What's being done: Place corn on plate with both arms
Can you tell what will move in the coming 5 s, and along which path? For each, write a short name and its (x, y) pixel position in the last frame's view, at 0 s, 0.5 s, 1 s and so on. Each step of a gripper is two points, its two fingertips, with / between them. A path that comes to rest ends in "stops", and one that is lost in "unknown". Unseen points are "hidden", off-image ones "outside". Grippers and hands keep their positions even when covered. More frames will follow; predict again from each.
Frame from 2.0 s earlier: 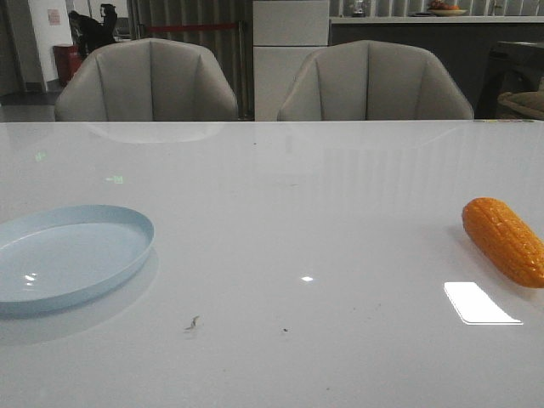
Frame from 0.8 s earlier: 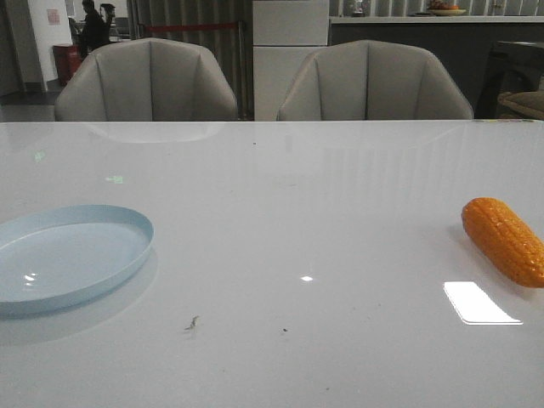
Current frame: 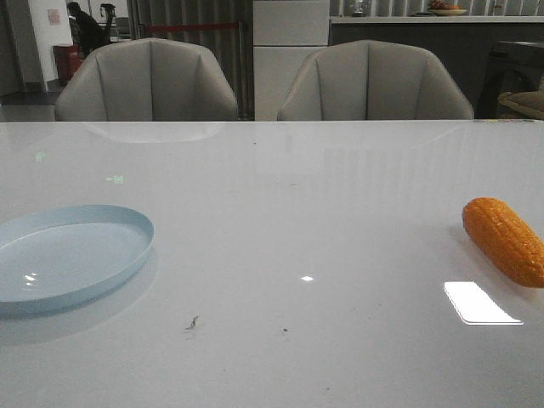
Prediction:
light blue plate: (56, 258) (56, 258) (56, 258) (56, 258) (56, 258) (56, 258) (65, 251) (103, 220) (191, 151) (260, 199) (272, 228)
robot's left gripper: outside outside outside outside outside outside outside outside/(9, 253) (109, 140)/(118, 138) (193, 199)/(202, 196) (199, 223)/(209, 220)

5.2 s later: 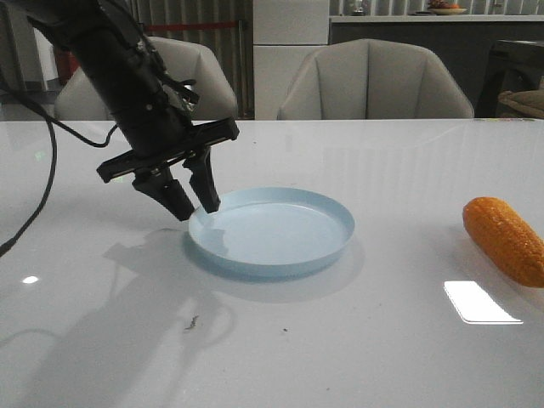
orange corn cob: (507, 242) (507, 242) (507, 242) (507, 242) (507, 242) (507, 242) (505, 242) (502, 243) (499, 238) (448, 203) (325, 139)
robot's left gripper: (194, 223)/(216, 216) (201, 141)/(229, 135) outside outside outside outside outside outside outside stops
robot's right gripper: outside outside outside outside outside outside (497, 170)/outside (463, 220)/(508, 221) (463, 234)/(506, 235) (437, 181)/(467, 175) (290, 100)/(316, 93)

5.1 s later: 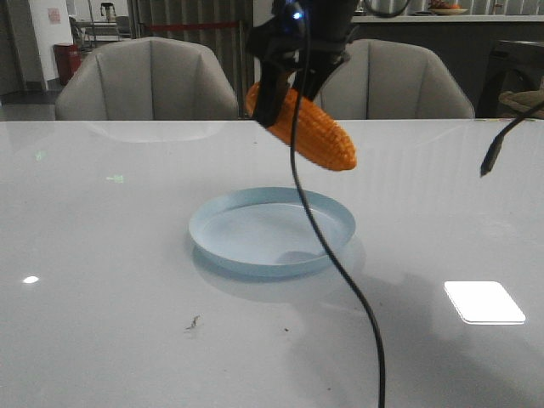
orange corn cob: (300, 126) (281, 210) (280, 225) stops
robot's right gripper: (267, 115)/(293, 106) (242, 209)/(268, 196) (242, 219)/(271, 205) (229, 74)/(266, 71) outside outside outside outside stops

